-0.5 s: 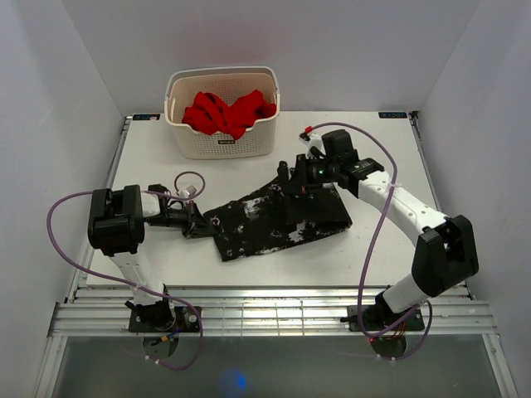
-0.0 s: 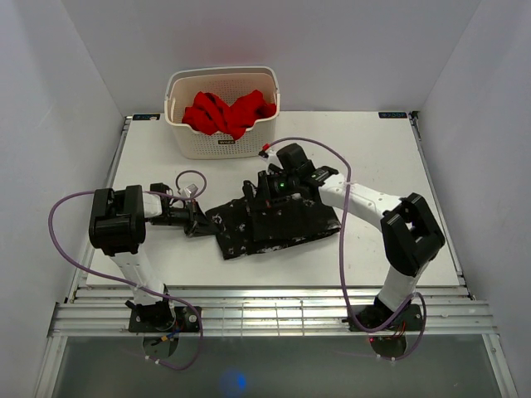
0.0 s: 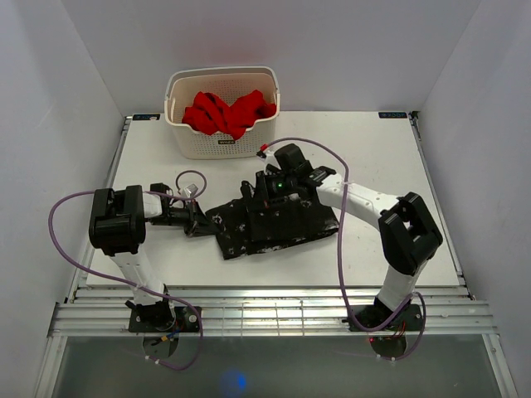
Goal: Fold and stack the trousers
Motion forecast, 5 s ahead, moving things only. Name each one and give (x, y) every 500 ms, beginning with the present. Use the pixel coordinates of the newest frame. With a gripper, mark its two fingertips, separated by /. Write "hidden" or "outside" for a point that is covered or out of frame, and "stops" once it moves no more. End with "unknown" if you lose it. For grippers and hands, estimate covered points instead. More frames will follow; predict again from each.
black and white trousers: (271, 221) (270, 221) (269, 220) (267, 220) (265, 218) (264, 216) (265, 215) (267, 211) (271, 210) (323, 188) (357, 168)
robot's left gripper: (220, 231)/(220, 231) (220, 230)/(220, 230) (220, 231)/(220, 231) (220, 230)/(220, 230) (198, 221)/(205, 212) (199, 196)/(205, 196) (227, 237)/(230, 231) (218, 193)/(226, 190) (174, 166)/(198, 166) (160, 172)/(186, 172) (161, 175)/(187, 175)
robot's right gripper: (249, 209)/(249, 209) (230, 218)/(230, 218) (219, 219)/(220, 219) (214, 227)/(214, 227) (202, 214)/(211, 213) (265, 178)/(276, 174) (285, 229)/(293, 232) (291, 203)/(309, 196) (251, 223)/(273, 211) (300, 196)/(323, 191) (350, 173)/(371, 163)

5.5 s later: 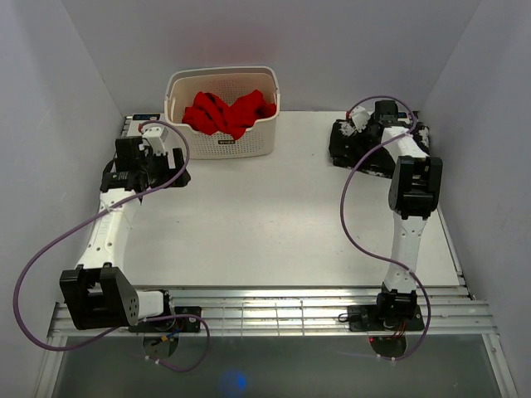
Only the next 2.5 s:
black and white trousers: (378, 149) (381, 151) (381, 152) (378, 148) (371, 135) (371, 135)
robot's left gripper: (164, 178)/(189, 177) (165, 178)/(190, 177) (166, 178)/(191, 177) (168, 180)/(192, 180) (167, 181)/(191, 181) (173, 199)/(196, 199)
robot's right gripper: (363, 157)/(380, 141) (371, 167)/(389, 152) (387, 199)/(410, 193) (383, 178)/(406, 175) (375, 163)/(396, 161) (380, 155)/(404, 149)

